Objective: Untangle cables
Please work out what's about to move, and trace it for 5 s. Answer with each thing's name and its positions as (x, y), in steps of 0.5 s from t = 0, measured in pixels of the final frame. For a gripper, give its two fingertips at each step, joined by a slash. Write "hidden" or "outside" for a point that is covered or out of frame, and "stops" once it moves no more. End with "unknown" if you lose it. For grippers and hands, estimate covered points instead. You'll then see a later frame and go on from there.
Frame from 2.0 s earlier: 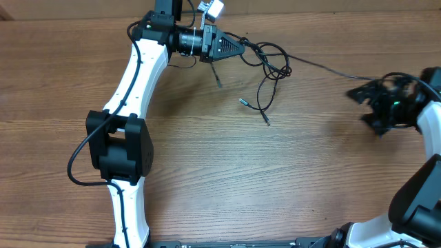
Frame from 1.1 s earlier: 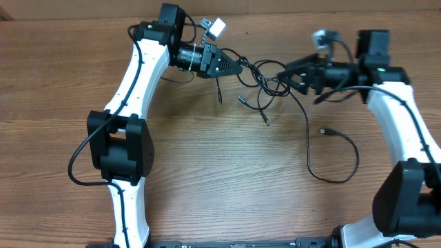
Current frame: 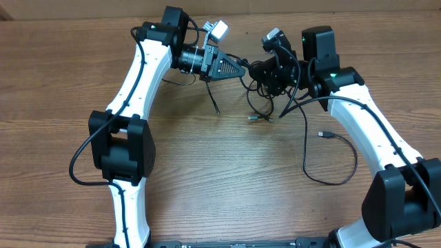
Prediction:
black cable 1: (298, 114) (291, 118) (287, 125) (296, 129) (293, 127) (273, 106) (253, 85) (218, 62) (129, 49) (76, 94) (42, 91)
black cable 2: (269, 86) (274, 91) (271, 99) (280, 105) (280, 104) (302, 98) (325, 92) (346, 91) (366, 107) (379, 116) (354, 111)
black cable 3: (271, 90) (277, 96) (276, 104) (285, 110) (284, 109) (309, 99) (334, 90) (360, 87) (387, 110) (396, 121) (365, 115)
robot's left gripper: (244, 72)/(244, 72) (227, 75)/(227, 75) (226, 77)/(226, 77) (237, 79)/(237, 79) (236, 76)/(236, 76) (213, 81)/(214, 81) (214, 94)/(214, 94) (132, 47)/(132, 47) (26, 48)/(26, 48) outside outside
robot's right gripper: (254, 71)/(254, 71) (290, 65)/(290, 65) (279, 70)/(285, 66) (249, 83)/(263, 74) (254, 82)/(254, 82) (284, 62)/(284, 62) (340, 60)/(340, 60) (400, 74)/(400, 74) outside outside (389, 83)/(389, 83)

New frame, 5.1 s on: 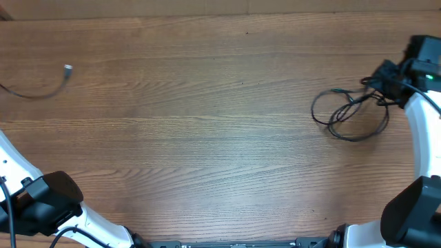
black cable 1: (34, 91) (34, 79) (34, 72) (39, 70) (43, 69) stops
black cable 2: (349, 110) (337, 109) (328, 107) (326, 105) (327, 105) (327, 104) (328, 103) (328, 103) (328, 104) (328, 102) (314, 95)
black cable 3: (358, 114) (347, 114) (338, 112) (336, 109) (336, 108) (337, 107) (338, 105) (338, 105) (337, 106) (337, 105) (322, 102)
robot's left gripper: outside (32, 42)/(32, 42) (14, 84)/(37, 59) (22, 53)/(39, 20) (151, 34)/(178, 14) (241, 79)/(269, 60) (290, 109)/(305, 81) (311, 112)/(316, 91) (307, 130)/(313, 110) (304, 119)/(306, 114) (282, 102)/(282, 102)
robot's right gripper: (379, 81)/(379, 81) (355, 81)/(355, 81) (354, 84)/(355, 84) (353, 86)/(355, 87) (343, 83)/(362, 93) (375, 84)/(394, 99) (374, 86)/(392, 101) (374, 87)/(391, 102) (374, 87)/(391, 102) (372, 86)/(390, 102) (368, 85)/(385, 101)

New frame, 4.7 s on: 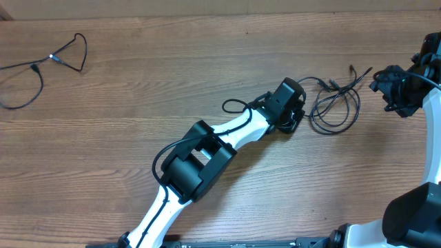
black cable 2: (329, 101) (304, 91) (280, 81) (275, 79) (277, 81) (272, 86) (269, 91) (271, 95) (284, 91) (297, 87) (307, 84)
black cable 3: (337, 104) (313, 100) (289, 96) (282, 95) (284, 97) (280, 98) (278, 97) (278, 96) (291, 93) (303, 89) (312, 87)
robot's left gripper: (302, 112)/(302, 112) (265, 80)/(265, 79) (260, 58)/(260, 58) (260, 58)/(261, 58) (263, 60)/(263, 59) (257, 74)/(257, 74) (259, 83)/(259, 83) (259, 97)/(265, 91) (259, 90)/(285, 84) (272, 84)/(295, 84) (274, 88)/(296, 82)
robot's right gripper: (372, 86)/(389, 102) (362, 83)/(377, 98) (306, 88)/(318, 99) (294, 93)/(303, 106) (292, 93)/(297, 104) (283, 99)/(286, 108) (271, 104)/(273, 109) (273, 104)/(273, 104) (298, 99)/(298, 99) (309, 65)/(309, 65) (314, 65)/(314, 65)

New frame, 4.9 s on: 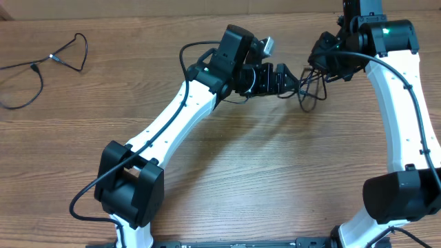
black cable 2: (308, 84) (305, 86) (291, 89) (271, 93) (251, 97) (228, 92) (205, 85) (205, 86) (196, 83) (132, 107) (94, 120)
black cable 3: (313, 86) (310, 89) (310, 92) (311, 96) (313, 100) (290, 109) (260, 118) (260, 118) (261, 119) (306, 92) (338, 83)
robot's left gripper: (274, 87)/(297, 82) (275, 91)/(300, 81) (269, 112)/(270, 112) (210, 105)/(210, 105) (182, 77)/(182, 77) (137, 20)/(137, 20) (143, 16)/(143, 16) (146, 20)/(146, 19) (144, 24)/(144, 24) (50, 66)/(50, 66) outside
robot's right gripper: (314, 65)/(314, 65) (312, 65)/(312, 65) (337, 59)/(337, 59) (424, 71)/(424, 71) (411, 65)/(419, 74) (360, 59)/(384, 78) (255, 92)/(277, 84) (237, 105)/(255, 89) (253, 103)/(253, 103) (340, 49)/(340, 49) (398, 68)/(398, 68)

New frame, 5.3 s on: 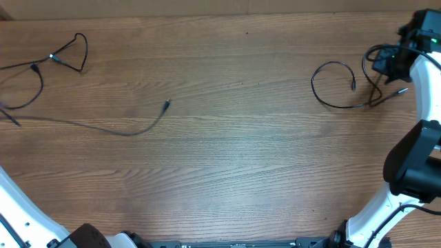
black cable 2: (81, 123) (44, 152) (39, 162) (33, 170) (32, 174) stops
black cable 3: (352, 85) (330, 79) (316, 79) (280, 89) (228, 110) (210, 121) (212, 121) (179, 110) (130, 95) (126, 98) (127, 99)
robot's left gripper: outside outside outside (96, 49)/(96, 49) (103, 50)/(124, 40) (168, 77)/(202, 69) (216, 121)/(232, 122) (197, 116)/(197, 116) (131, 70)/(132, 70) (102, 79)/(137, 79) (72, 65)/(116, 55)
robot's right gripper: (378, 66)/(378, 66) (341, 59)/(341, 59) (336, 62)/(336, 62) (294, 69)/(294, 69) (229, 92)/(255, 91) (296, 59)/(325, 69) (311, 62)/(342, 74) (312, 61)/(343, 72) stops

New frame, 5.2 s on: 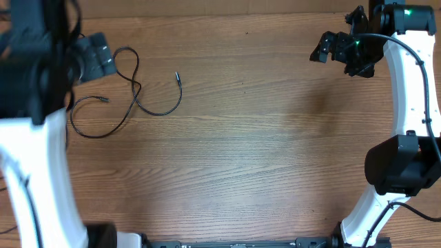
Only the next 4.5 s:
robot's left gripper: (48, 72)/(97, 55) (45, 163)/(91, 136) (75, 219)/(107, 188) (80, 201)/(110, 176) (92, 162)/(126, 148) (107, 152)/(139, 142) (112, 149)/(148, 144) stops
robot's right gripper: (313, 59)/(343, 70) (313, 59)/(343, 70) (313, 59)/(343, 70) (313, 59)/(343, 70) (313, 59)/(343, 70) (313, 59)/(343, 70) (313, 59)/(343, 70) (313, 59)/(343, 70) (313, 59)/(343, 70) (319, 55)/(352, 66)

